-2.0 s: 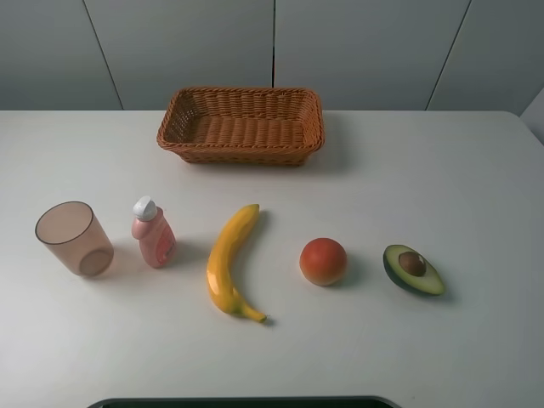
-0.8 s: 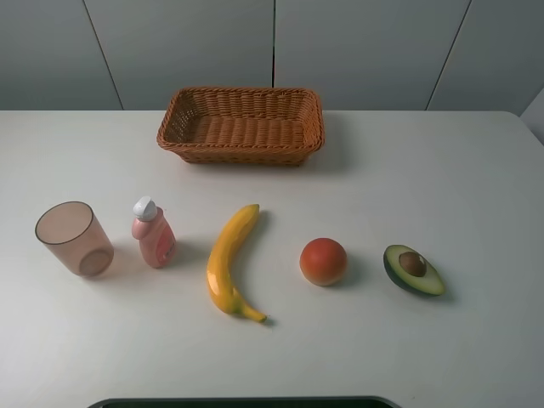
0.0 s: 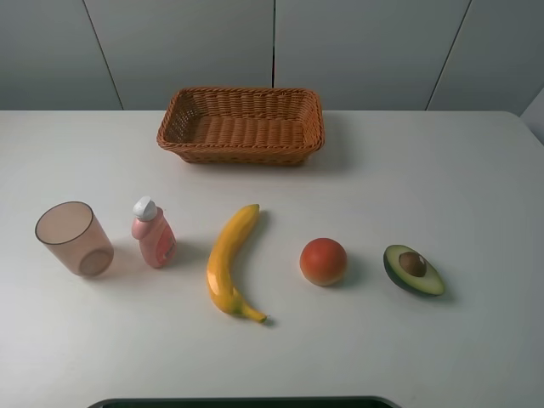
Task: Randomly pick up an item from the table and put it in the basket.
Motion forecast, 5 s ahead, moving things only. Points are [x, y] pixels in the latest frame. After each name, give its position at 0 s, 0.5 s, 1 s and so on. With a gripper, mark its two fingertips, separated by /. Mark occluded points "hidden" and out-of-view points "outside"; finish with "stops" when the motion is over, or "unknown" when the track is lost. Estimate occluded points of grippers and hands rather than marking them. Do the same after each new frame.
avocado half with brown pit: [414, 270] [414, 270] [414, 270] [414, 270] [414, 270] [414, 270] [415, 270] [412, 243] [403, 168] [381, 54] [285, 59]
black robot gripper: outside outside outside [434, 222]/[444, 212] [392, 274]/[419, 254] [388, 288]/[421, 263] [389, 289]/[420, 266] [391, 258]/[415, 240] [382, 182]/[407, 165] [359, 65]/[385, 50] [265, 70]/[288, 58]

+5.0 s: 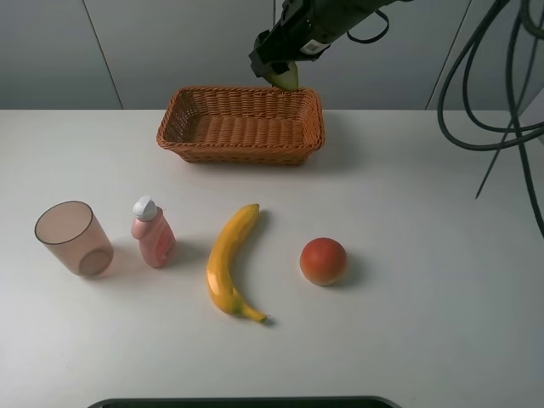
avocado half with brown pit: [276, 63] [258, 111] [258, 123] [267, 130] stops
black robot gripper: [257, 75]/[279, 62] [239, 121]/[260, 109] [235, 135]/[258, 114] [238, 99]/[261, 79] outside outside outside outside outside outside outside

